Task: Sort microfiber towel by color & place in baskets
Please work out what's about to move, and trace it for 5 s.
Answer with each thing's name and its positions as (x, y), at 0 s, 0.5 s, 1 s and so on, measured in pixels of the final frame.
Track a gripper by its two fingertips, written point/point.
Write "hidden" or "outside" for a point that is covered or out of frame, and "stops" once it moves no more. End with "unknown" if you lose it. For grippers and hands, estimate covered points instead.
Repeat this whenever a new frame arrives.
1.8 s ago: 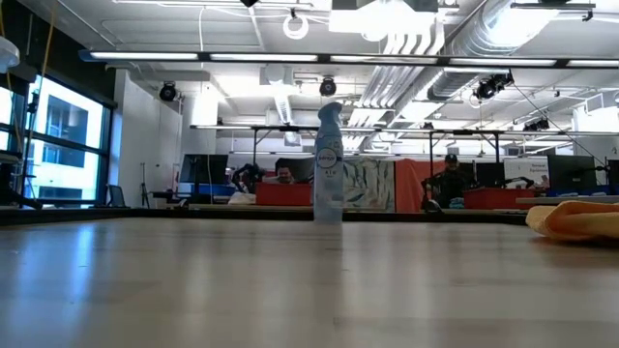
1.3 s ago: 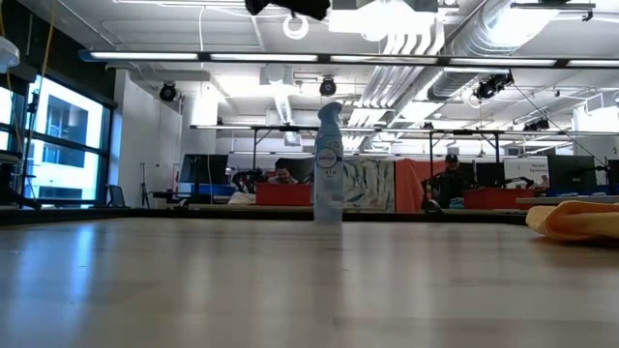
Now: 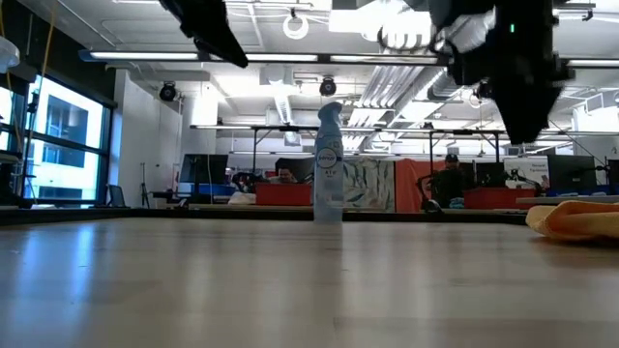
orange microfiber towel: (586, 220) (586, 220) (589, 220) (573, 220) (509, 200) (395, 103) (361, 97) (328, 90) (309, 84) (309, 78) (304, 78)
left gripper: (242, 67)/(247, 65) (239, 55)/(244, 53) (239, 55)/(244, 53) (238, 55)/(243, 53) (230, 63)/(235, 61) (221, 63)/(226, 60) (250, 42)/(259, 38) (280, 20)/(292, 15) (299, 8)/(313, 2) stops
right gripper: (515, 144)/(530, 142) (548, 210)/(568, 212) (545, 220)/(559, 221) (521, 211)/(531, 212) (440, 154)/(448, 154) (377, 32)/(384, 34) (345, 20)/(352, 22) (313, 9)/(319, 11) (296, 2)/(302, 3) (301, 1)/(307, 3) (309, 1)/(318, 1)

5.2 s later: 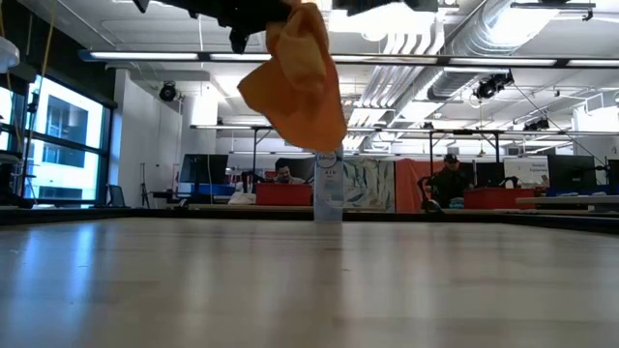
orange microfiber towel: (298, 84) (259, 53) (168, 24) (65, 44) (21, 68) hidden hidden hidden hidden hidden hidden
right gripper: (313, 3)/(326, 0) (402, 56)/(410, 45) (449, 111)/(457, 102) (456, 124)/(462, 120) (456, 120)/(458, 115) (475, 107)/(478, 102) (478, 118)/(480, 113) (478, 119)/(480, 114) (477, 121)/(479, 116) (473, 123)/(476, 118) (472, 123)/(475, 118)

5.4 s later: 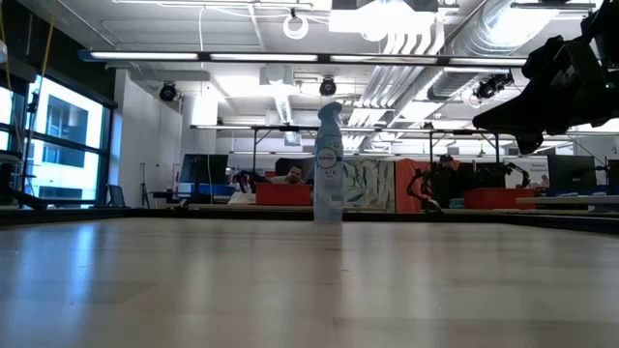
left gripper: outside outside outside outside (153, 19)/(160, 15) (162, 26)/(169, 21) (184, 54)/(189, 49) (167, 76)/(171, 71) (154, 75)/(158, 70) (155, 88)/(158, 83) (157, 96)/(160, 91)
right gripper: (472, 123)/(475, 118) (472, 123)/(475, 118) (472, 123)/(475, 118) (472, 117)/(475, 112) (472, 110)/(475, 105) (475, 97)/(478, 92) stops

